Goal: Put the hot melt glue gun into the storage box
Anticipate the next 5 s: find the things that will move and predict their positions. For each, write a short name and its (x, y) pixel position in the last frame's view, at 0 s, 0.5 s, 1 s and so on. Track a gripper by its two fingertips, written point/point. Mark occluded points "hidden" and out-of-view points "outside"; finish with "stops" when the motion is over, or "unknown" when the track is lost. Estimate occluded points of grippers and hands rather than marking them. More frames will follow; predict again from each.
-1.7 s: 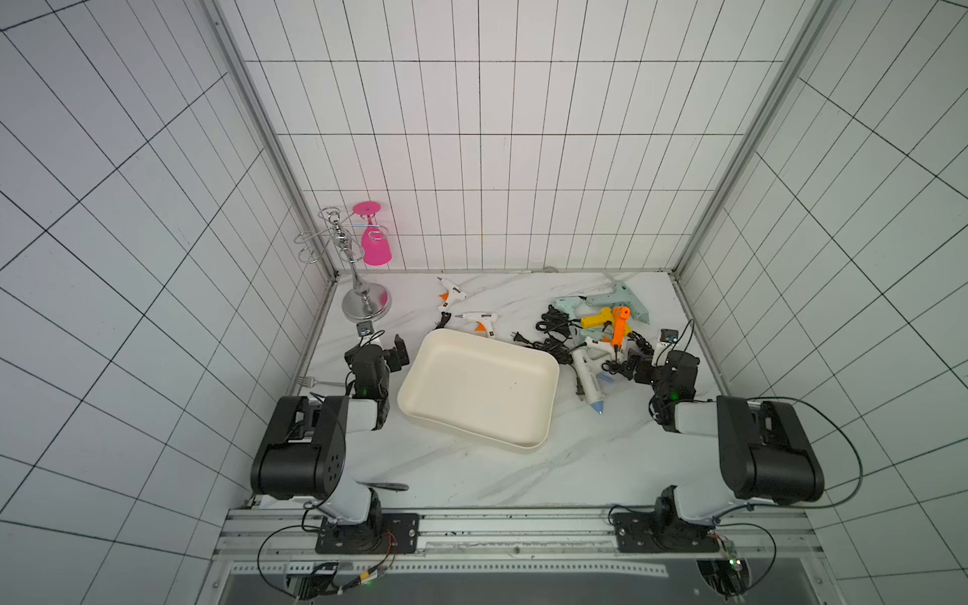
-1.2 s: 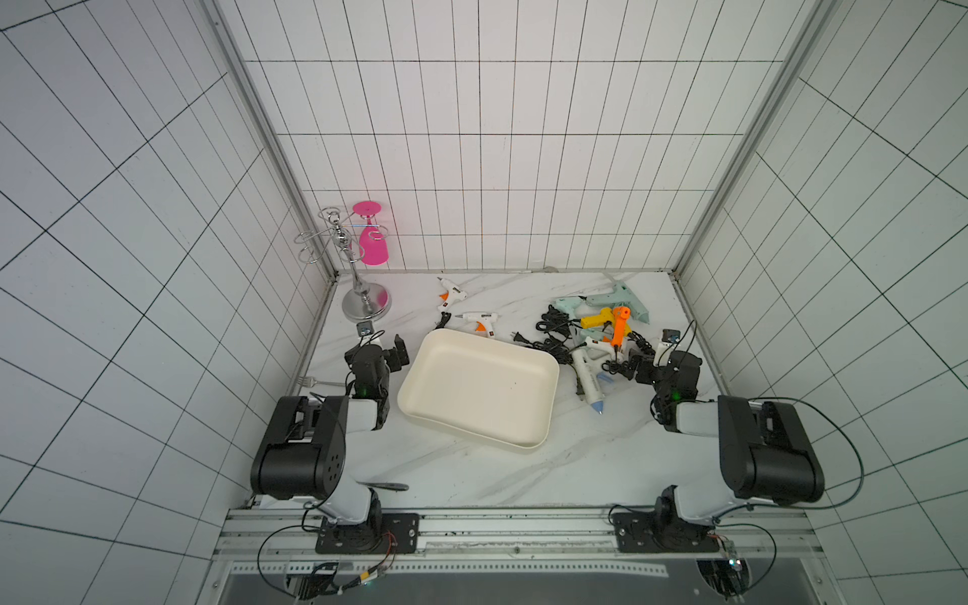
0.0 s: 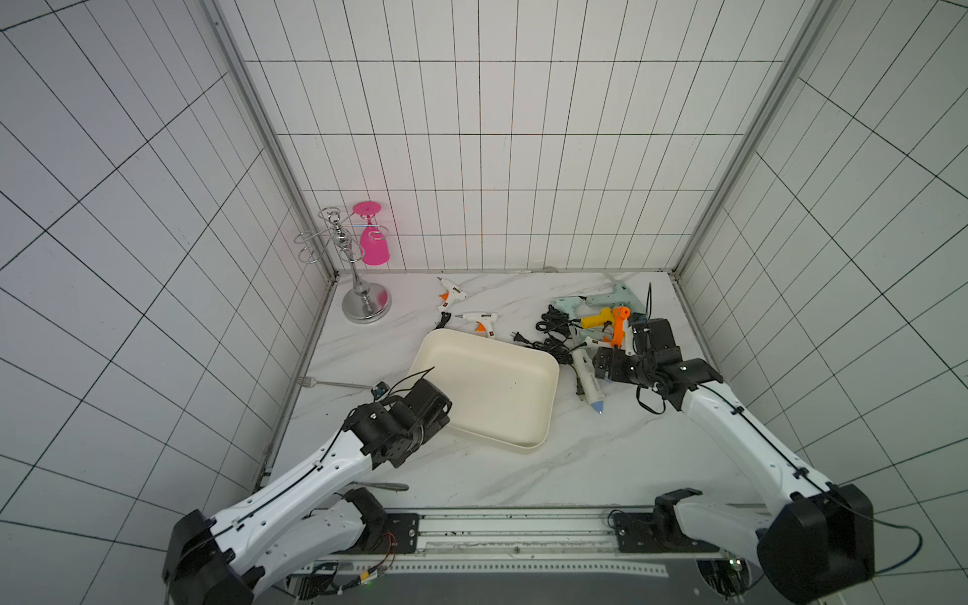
cream storage tray: (479, 389) (480, 391) (488, 404) (494, 420) (483, 415) stops
large white glue gun with blue tip: (590, 374) (590, 374) (590, 374) (590, 374) (590, 374) (591, 376) (591, 379) (584, 373) (573, 359) (572, 340) (574, 332)
orange glue gun: (620, 324) hidden hidden hidden hidden (620, 324) (622, 323) (626, 332) (625, 349) (602, 367) (584, 381)
yellow glue gun: (600, 319) (600, 319) (600, 319) (600, 319) (600, 319) hidden hidden hidden hidden hidden (596, 351)
robot's left gripper: (405, 444)/(437, 415) (426, 448)/(455, 420) (425, 424)/(433, 420) (429, 401)/(433, 402) (432, 377)/(440, 379) (417, 366)/(446, 370) (432, 346)/(465, 352) (443, 337)/(478, 346) (457, 331)/(492, 348) (499, 345)/(524, 372) (534, 328)/(554, 356)
robot's right gripper: (594, 361)/(632, 367) (581, 357)/(619, 360) (579, 343)/(617, 343) (579, 338)/(616, 341) (574, 348)/(602, 348) (569, 361)/(591, 358) (573, 363)/(587, 359) (571, 361)/(584, 358) (558, 329)/(566, 332) (562, 291)/(562, 299) (567, 298)/(565, 306)

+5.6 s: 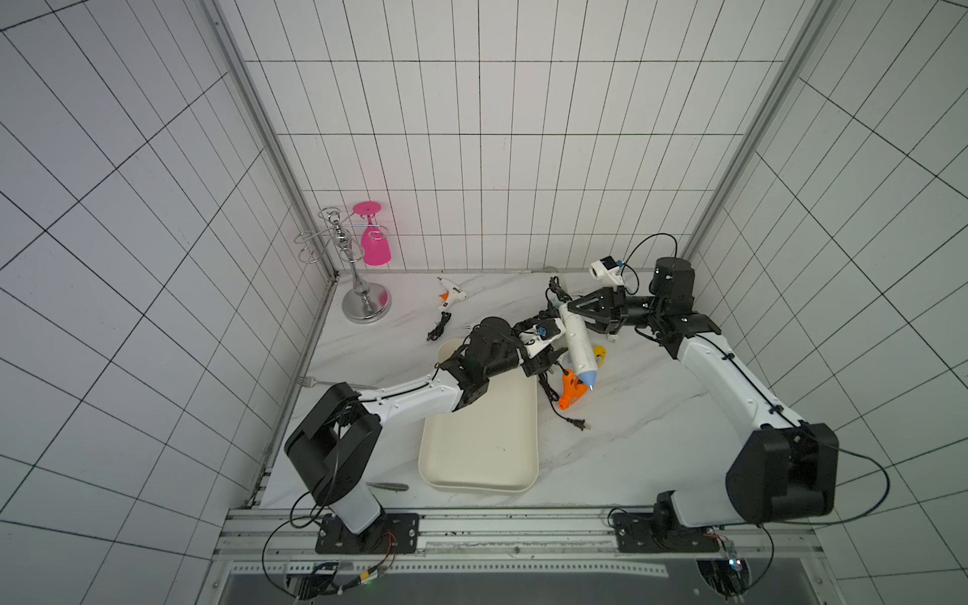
large white glue gun with blue tip: (579, 342) (596, 339) (609, 333) (612, 313) (551, 273) (502, 334) (481, 363) (483, 366) stops
orange glue gun: (572, 390) (575, 393) (584, 401) (597, 411) stops
robot's left gripper: (555, 325)/(567, 348) (568, 339)/(574, 353) (592, 345)/(598, 358) (595, 329)/(603, 340) (542, 288)/(556, 298) (471, 370)/(483, 376) (452, 385)/(464, 389) (459, 388)/(470, 393) (468, 395)/(480, 399) (458, 384)/(485, 391) (459, 349)/(490, 357)
robot's right gripper: (567, 307)/(565, 314) (573, 308)/(571, 317) (631, 298)/(634, 316) (612, 335)/(629, 350) (602, 349)/(625, 360) (603, 354)/(627, 363) (590, 373)/(616, 376) (586, 384)/(613, 381) (589, 384)/(614, 379) (586, 391)/(609, 385) (563, 399)/(578, 393)

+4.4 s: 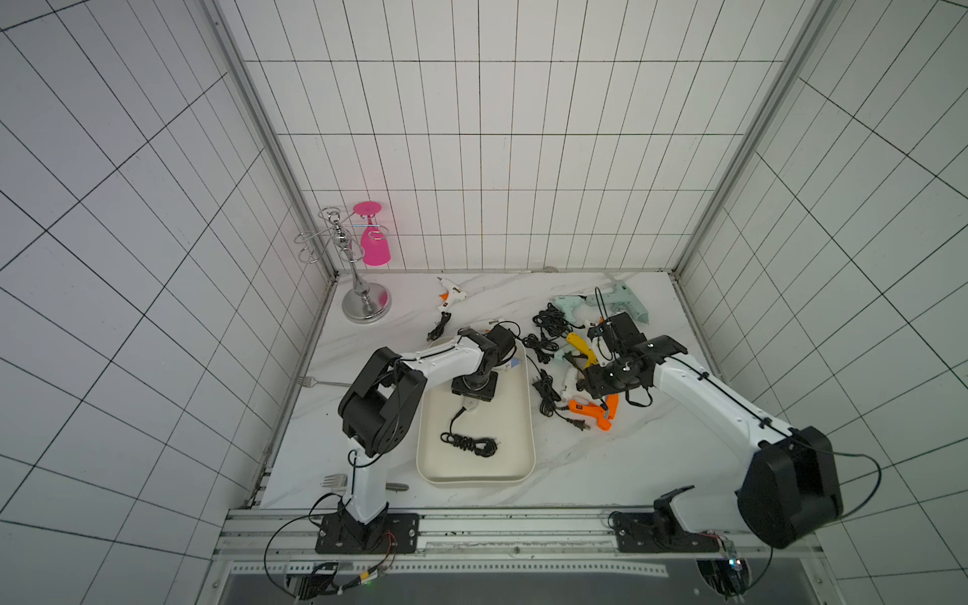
small white glue gun with orange trigger: (570, 381) (570, 381) (570, 381) (570, 381) (571, 379) (570, 352) (565, 315) (559, 311) (552, 315) (523, 309) (486, 299)
robot's left gripper: (463, 392)/(481, 397) (460, 349)/(491, 357) (455, 358)/(485, 366) (451, 357)/(480, 366) (450, 356)/(480, 364) (457, 350)/(488, 357) (499, 331)/(534, 334) (534, 318)/(566, 319) (559, 316)/(567, 317) (521, 301)/(528, 302) (483, 291)/(490, 292)
robot's right gripper: (586, 388)/(610, 382) (576, 390)/(594, 383) (564, 395)/(579, 393) (577, 393)/(595, 390) (577, 403)/(589, 398) (569, 385)/(577, 382) (565, 338)/(573, 334) (558, 332)/(568, 327) (555, 339)/(564, 334) (585, 332)/(627, 316) (603, 322)/(647, 316)

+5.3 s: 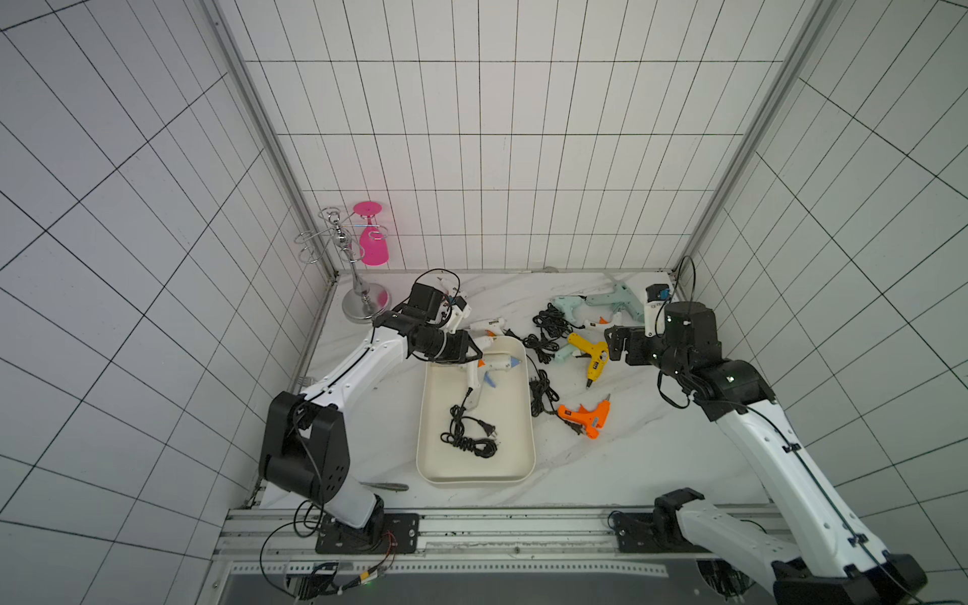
small white glue gun with orange trigger: (472, 357) (457, 376) (448, 375) stops
yellow glue gun: (591, 355) (591, 355) (591, 355) (591, 355) (591, 355) (591, 355) (595, 362) (601, 374) (602, 379) stops
robot's left gripper: (475, 356)/(482, 356) (466, 374)/(473, 375) (426, 360)/(461, 367) (451, 355)/(485, 365) (466, 353)/(497, 367) (467, 342)/(497, 359) (474, 335)/(504, 353) (525, 325)/(555, 351) (560, 324)/(586, 361) (562, 327)/(583, 354) (580, 343)/(586, 353)
robot's right gripper: (607, 332)/(649, 332) (599, 348)/(638, 350) (598, 347)/(637, 351) (612, 323)/(647, 332) (610, 332)/(638, 338) (611, 336)/(627, 337) (618, 341)/(629, 341) (623, 318)/(636, 316) (606, 340)/(619, 337) (604, 351)/(617, 347) (604, 349)/(617, 345)

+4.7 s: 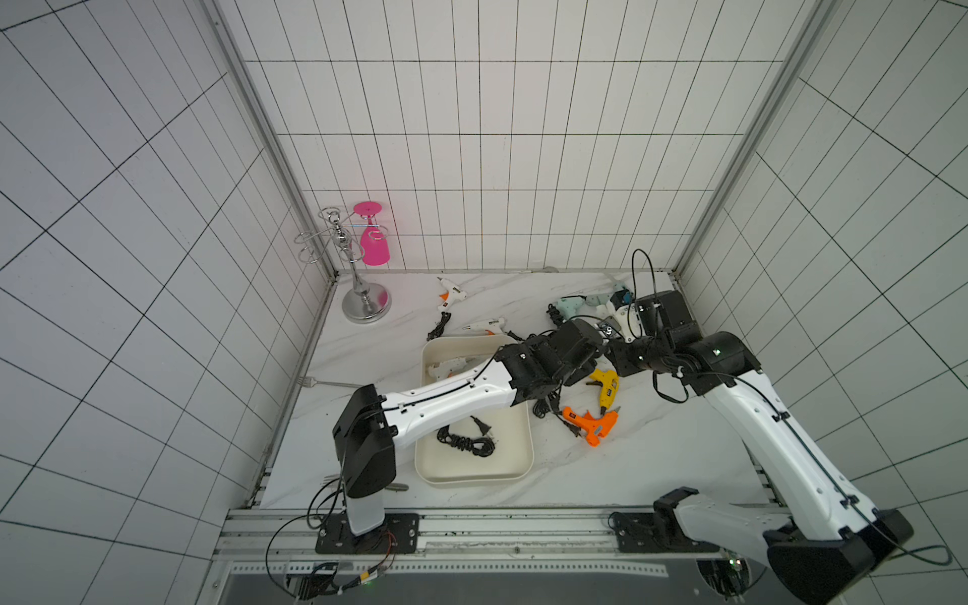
small white glue gun with orange trigger: (614, 321) (604, 333) (594, 336) (584, 337) (573, 337) (572, 320) (525, 348) (477, 372) (460, 379) (470, 385) (479, 387)
robot's left gripper: (571, 333)/(585, 352) (578, 343)/(585, 352) (537, 333)/(543, 335) (562, 355)/(563, 353) (563, 360)/(564, 358) (513, 330)/(541, 331) (393, 310)/(440, 311) (349, 316)/(398, 308) (376, 308)/(421, 306) (379, 277)/(420, 274) (426, 292)/(455, 299)
robot's right gripper: (605, 352)/(617, 348) (599, 349)/(628, 339) (617, 337)/(655, 326) (570, 346)/(601, 324) (569, 330)/(583, 320) (585, 334)/(597, 327) (531, 345)/(538, 334) (502, 381)/(505, 370) (485, 390)/(489, 370) (492, 368)/(514, 335) (537, 376)/(566, 352)

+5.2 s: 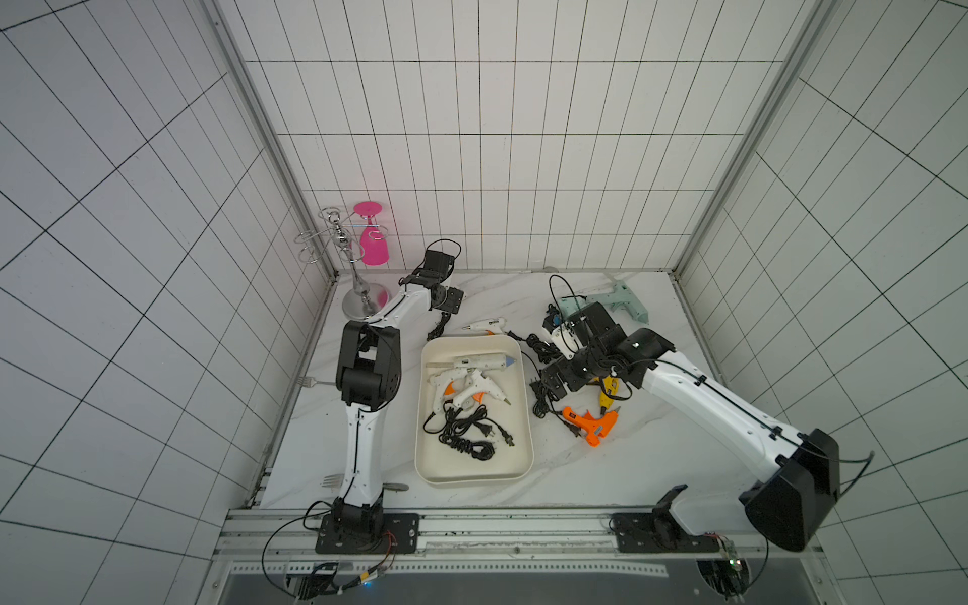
small white glue gun with orange trigger: (449, 292) (449, 292) (453, 289) (463, 279) (482, 275) (519, 309) (541, 333) (546, 343) (543, 347) (532, 356) (482, 382)
robot's left gripper: (431, 295)/(456, 303) (435, 302)/(458, 310) (449, 305)/(464, 311) (451, 309)/(457, 312) (477, 277)/(484, 278) (514, 327)/(517, 325) (536, 350)/(538, 348) (540, 355)/(542, 353) (530, 352)/(543, 345) (387, 305)/(433, 302) (332, 316)/(383, 306)
robot's right gripper: (543, 381)/(573, 359) (546, 391)/(576, 370) (547, 392)/(576, 370) (552, 384)/(582, 361) (581, 356)/(617, 332) (556, 341)/(585, 311) (543, 346)/(569, 312) (542, 343)/(556, 322) (543, 338)/(551, 326) (542, 360)/(548, 348) (500, 379)/(500, 368)

